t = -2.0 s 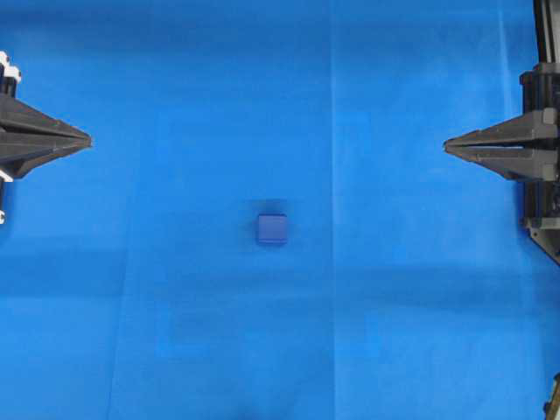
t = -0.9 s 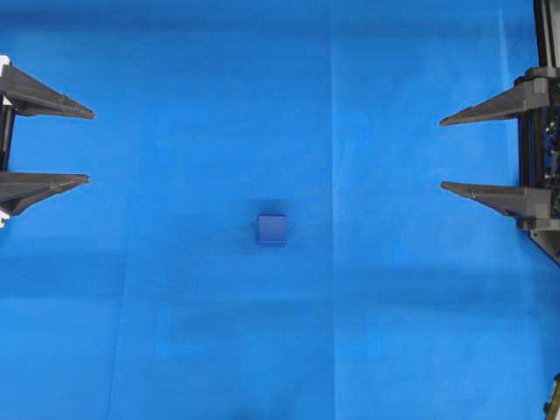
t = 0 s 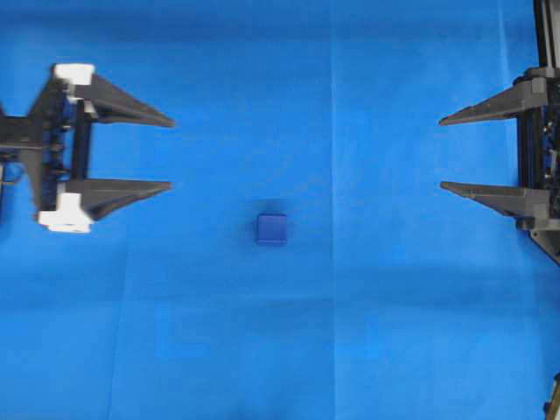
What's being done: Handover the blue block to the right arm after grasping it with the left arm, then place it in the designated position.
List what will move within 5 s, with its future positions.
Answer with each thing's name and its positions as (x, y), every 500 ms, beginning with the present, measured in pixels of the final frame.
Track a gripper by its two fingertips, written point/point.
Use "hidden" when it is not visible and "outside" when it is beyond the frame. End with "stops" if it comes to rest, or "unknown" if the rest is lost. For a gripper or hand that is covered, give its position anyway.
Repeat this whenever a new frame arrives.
left gripper: (174, 123)/(171, 186) (282, 142)/(280, 206) (318, 154)/(316, 215) (301, 164)/(299, 225) (285, 165)/(283, 229) (281, 165)/(280, 228) (283, 165)/(281, 228) (283, 168)/(281, 230) (283, 174)/(281, 233) (283, 184)/(283, 238) (280, 197)/(280, 248)
right gripper: (439, 123)/(439, 185) (438, 123)/(439, 185) (438, 123)/(439, 186) (437, 123)/(439, 186) (437, 124)/(439, 186) (435, 124)/(437, 186) (435, 125)/(437, 186) (434, 126)/(435, 187) (431, 127)/(432, 188) (427, 129)/(429, 189) (424, 130)/(426, 190)

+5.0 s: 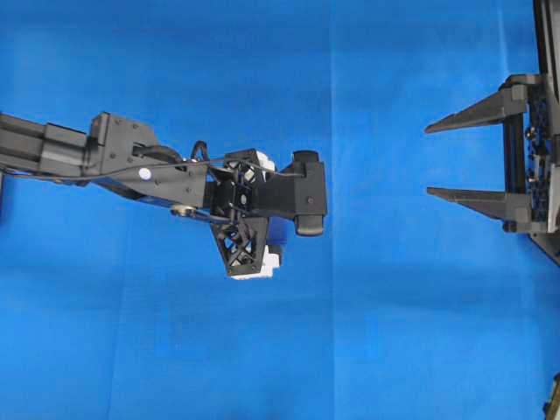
blue block: (272, 229) (272, 229) (272, 229) (272, 225) (271, 216) (276, 207) (276, 207) (276, 207) (276, 206) (275, 197) (259, 188)
left gripper: (280, 198)/(280, 249) (277, 203)/(277, 251) (277, 213)/(277, 243) (277, 208)/(277, 241) (279, 196)/(279, 234) (286, 184)/(286, 228) (285, 184)/(285, 228) (285, 184)/(285, 228) (286, 183)/(286, 228) (285, 173)/(290, 223) (279, 168)/(275, 216)

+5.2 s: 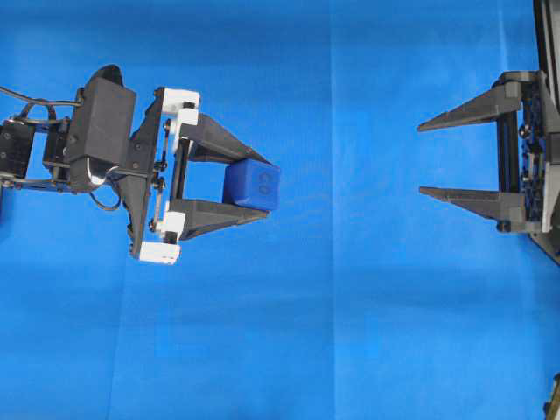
right gripper: (417, 129)/(419, 190) (415, 132)/(417, 192) (419, 143)/(416, 187) (425, 158)/(416, 183) (428, 163)/(417, 184) (427, 164)/(416, 185) (411, 165)/(403, 186) (351, 170)/(352, 191) (285, 174)/(295, 194) (254, 176)/(268, 195) (224, 178)/(242, 195)

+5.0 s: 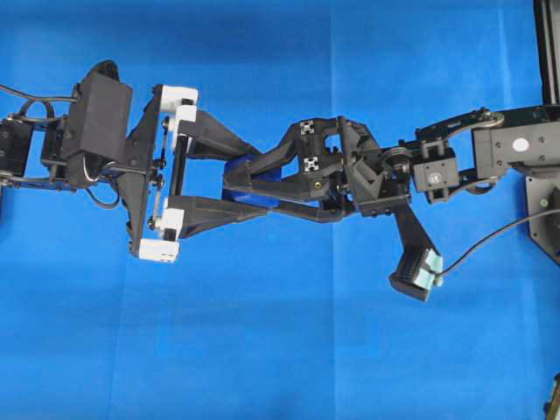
blue block: (252, 182) (251, 181) (251, 181) (293, 176) (357, 169) (392, 168) (393, 172) (401, 184) (405, 182) stops
left gripper: (274, 162)/(268, 211) (274, 162)/(268, 211) (272, 155)/(268, 217) (268, 153)/(265, 221) (265, 156)/(261, 220) (265, 156)/(261, 220) (265, 156)/(261, 220) (265, 156)/(261, 220) (265, 158)/(260, 223) stops
right gripper: (224, 178)/(242, 195) (224, 178)/(242, 195) (223, 177)/(241, 194) (267, 171)/(284, 191) (332, 163)/(349, 187) (369, 162)/(383, 186) (370, 161)/(383, 192) (377, 156)/(387, 212) (380, 154)/(389, 214) stops

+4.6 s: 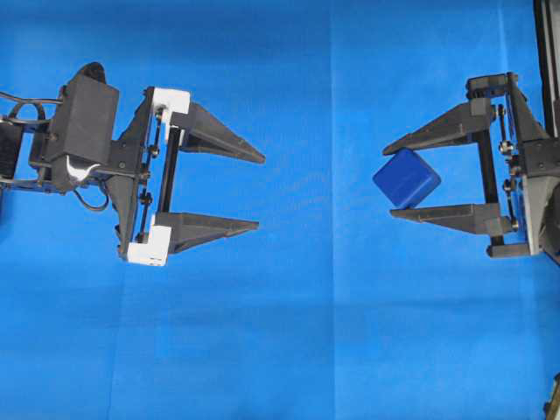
blue block: (407, 179) (407, 179) (407, 179) (409, 180) (413, 183) (407, 188) (386, 199) (335, 221) (293, 227) (268, 233) (266, 233)
right gripper: (382, 152)/(389, 213) (382, 152)/(389, 213) (382, 152)/(389, 213) (387, 155)/(392, 212) (392, 158)/(395, 212) (386, 163)/(389, 217) (366, 175)/(370, 227) (316, 199)/(321, 247) (276, 207)/(280, 251) (253, 213)/(257, 255) (251, 213)/(253, 255)

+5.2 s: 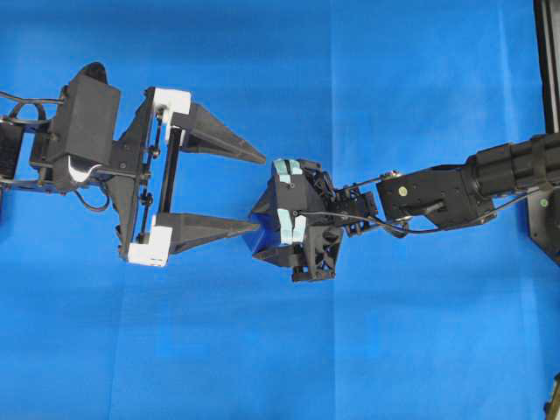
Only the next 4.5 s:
blue block: (265, 234) (276, 234) (290, 234) stops
right gripper: (249, 213)/(252, 255) (248, 211)/(250, 257) (248, 211)/(250, 258) (272, 194)/(275, 246) (319, 162)/(322, 223) (359, 144)/(362, 207) (357, 145)/(361, 208) (358, 152)/(365, 217) stops

